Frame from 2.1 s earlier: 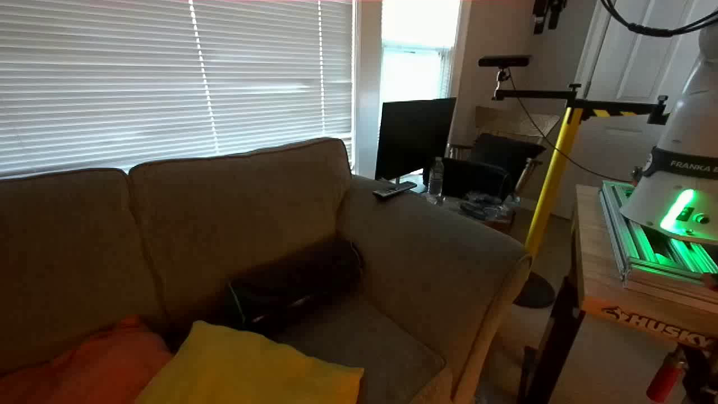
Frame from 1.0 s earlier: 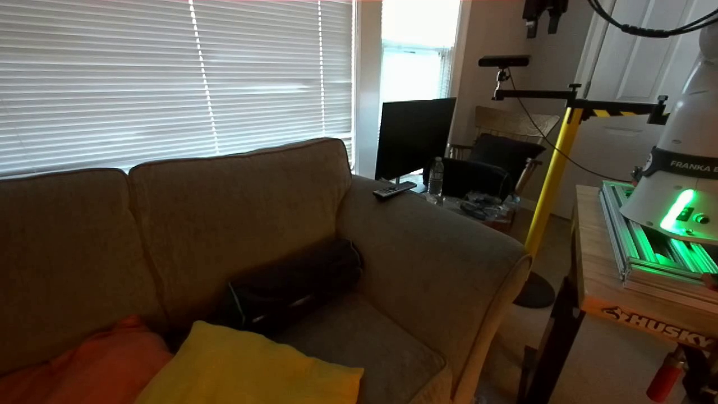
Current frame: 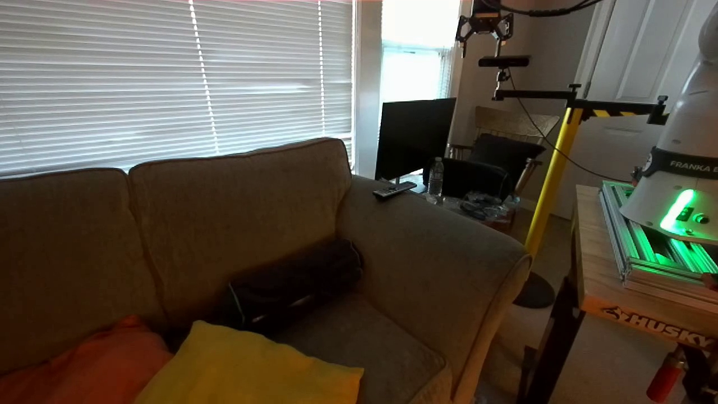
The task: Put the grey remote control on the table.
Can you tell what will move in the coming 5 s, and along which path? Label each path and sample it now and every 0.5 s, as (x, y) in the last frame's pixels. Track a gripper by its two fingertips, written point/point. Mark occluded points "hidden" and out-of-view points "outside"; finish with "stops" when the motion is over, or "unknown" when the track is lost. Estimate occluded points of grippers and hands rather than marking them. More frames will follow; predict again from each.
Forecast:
grey remote control: (395, 191) (395, 191) (395, 191) (395, 191) (395, 191) (395, 191) (395, 191) (395, 191) (395, 191) (395, 190) (396, 173)
gripper: (496, 56)/(466, 57) (463, 79)/(437, 75) (434, 106)/(414, 100) (435, 108)/(416, 101) (432, 129)/(411, 124) (408, 151)/(390, 144) (403, 171)/(385, 164) (405, 183)/(387, 177) (402, 190)/(384, 185) stops

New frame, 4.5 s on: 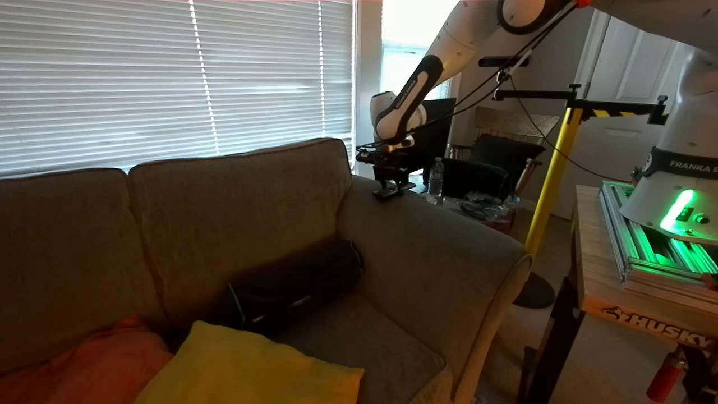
grey remote control: (395, 191) (396, 174) (397, 157) (418, 143) (430, 140) (432, 147) (432, 175) (438, 198) hidden hidden hidden
gripper: (400, 194)/(386, 190) (398, 192)/(387, 189) (404, 163)/(391, 162) (432, 140)/(417, 142) (439, 140)/(425, 143) (437, 145)/(423, 149) (430, 174)/(420, 179) (434, 198)/(429, 205) (438, 209)/(432, 215) (438, 205)/(428, 213) (434, 187)/(424, 197)

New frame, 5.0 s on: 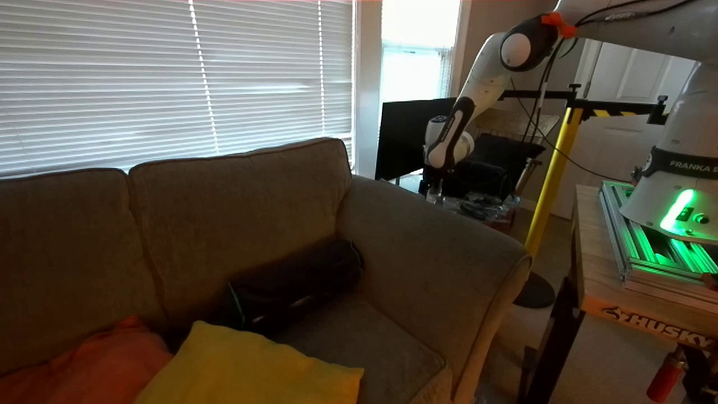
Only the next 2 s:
gripper: (434, 187)/(424, 197) (432, 167)/(422, 176) (419, 150)/(409, 157) (434, 120)/(418, 127) (462, 119)/(443, 126)

